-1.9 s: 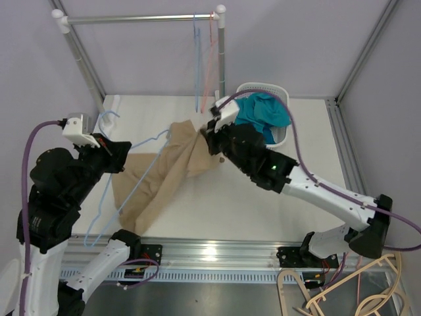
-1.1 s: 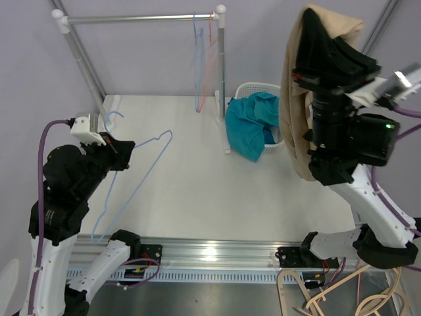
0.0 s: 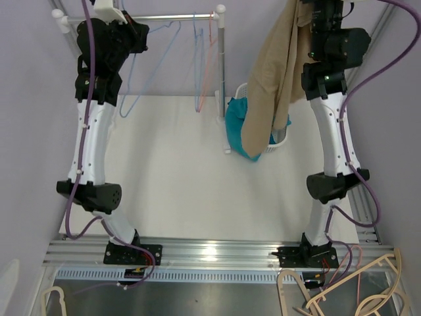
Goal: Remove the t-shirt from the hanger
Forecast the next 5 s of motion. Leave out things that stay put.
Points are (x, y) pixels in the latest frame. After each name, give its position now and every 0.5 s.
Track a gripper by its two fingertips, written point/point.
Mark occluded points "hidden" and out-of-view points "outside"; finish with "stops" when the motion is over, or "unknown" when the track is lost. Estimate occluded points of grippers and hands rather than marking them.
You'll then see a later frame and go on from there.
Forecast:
tan t-shirt: (282, 66) (265, 82) (258, 105) (262, 107) stops
light blue wire hanger: (146, 57) (158, 66) (166, 59) (170, 59) (179, 65) (183, 77) (177, 87) (167, 93) (165, 105) (168, 105) (168, 111)
robot's left gripper: (147, 27)/(147, 27) (163, 42)/(163, 42) (171, 36)/(171, 36) (175, 36)/(175, 36) (175, 38)/(175, 38) (177, 40)/(177, 40) (174, 47)/(174, 47) (155, 47)/(155, 47) (152, 60)/(152, 60) (155, 65)/(155, 65) (155, 69)/(155, 69)
robot's right gripper: outside (280, 23)/(280, 23) (254, 111)/(254, 111) (258, 136)/(260, 136) (262, 119)/(267, 120) (266, 115)/(271, 115) (251, 116)/(258, 116) (203, 121)/(217, 111) (156, 108)/(171, 98) (146, 107)/(160, 101) (151, 102)/(163, 97)

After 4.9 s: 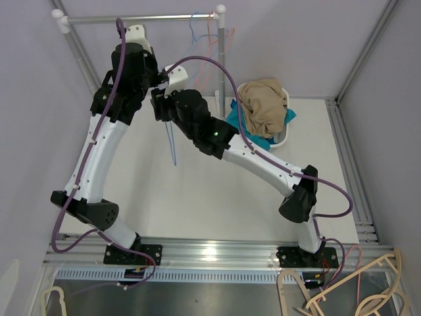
light blue wire hanger: (167, 111) (169, 111) (169, 112) (164, 114) (167, 109) (175, 96) (176, 78) (156, 69) (164, 71) stops
robot's left gripper: (156, 69)/(156, 69) (153, 71)/(153, 71) (149, 74)/(157, 73) (132, 75)/(150, 71) (119, 53)/(148, 48) (120, 53)/(147, 46) (89, 92)/(115, 83) (96, 110)/(122, 100) (116, 102)/(145, 102) (117, 106)/(149, 114) (143, 117)/(171, 135)
robot's right gripper: (151, 101)/(164, 96) (159, 103)/(159, 103) (159, 102)/(159, 102) (151, 106)/(151, 106) (151, 94)/(151, 94) (162, 91)/(162, 91) (175, 67)/(175, 67) (155, 64)/(155, 64) (161, 65)/(161, 65) (160, 60)/(160, 60) (160, 58)/(160, 58)

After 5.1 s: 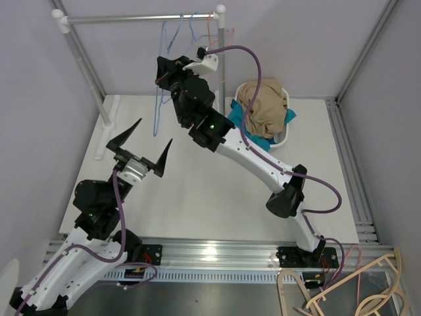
light blue wire hanger: (164, 70) (162, 76) (162, 76) (162, 74) (160, 71) (160, 68) (160, 73) (159, 70) (152, 67) (140, 56) (146, 52)
robot's left gripper: (144, 119)/(172, 137) (143, 107)/(169, 120) (146, 108)/(152, 110) (150, 110)/(150, 110) (147, 114)/(147, 114) (148, 117)/(148, 117) (145, 116)/(145, 116) (145, 116)/(145, 116) (138, 112)/(138, 112) (131, 101)/(131, 101) (139, 90)/(139, 90)
robot's right gripper: (160, 58)/(160, 58) (157, 65)/(157, 65) (161, 61)/(161, 61) (158, 61)/(158, 61) (152, 60)/(152, 60) (150, 61)/(150, 61) (145, 63)/(153, 66) (148, 62)/(148, 62) (140, 62)/(155, 66) (138, 72)/(156, 75) (162, 84)/(181, 86)

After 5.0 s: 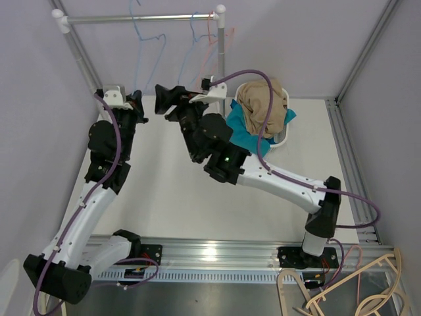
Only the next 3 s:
light blue wire hanger: (146, 53) (149, 42) (157, 48) (159, 52) (169, 62) (166, 63) (169, 64)
robot's left gripper: (139, 91)/(139, 91) (142, 78)/(142, 78) (149, 78)/(149, 78) (151, 80)/(151, 80) (149, 81)/(152, 81) (128, 82)/(155, 80) (106, 118)/(133, 113)
robot's right gripper: (158, 84)/(177, 87) (216, 78)/(234, 83) (235, 80)/(252, 87) (238, 85)/(254, 93) (240, 86)/(256, 94) (237, 89)/(258, 98) (256, 107)/(283, 119)

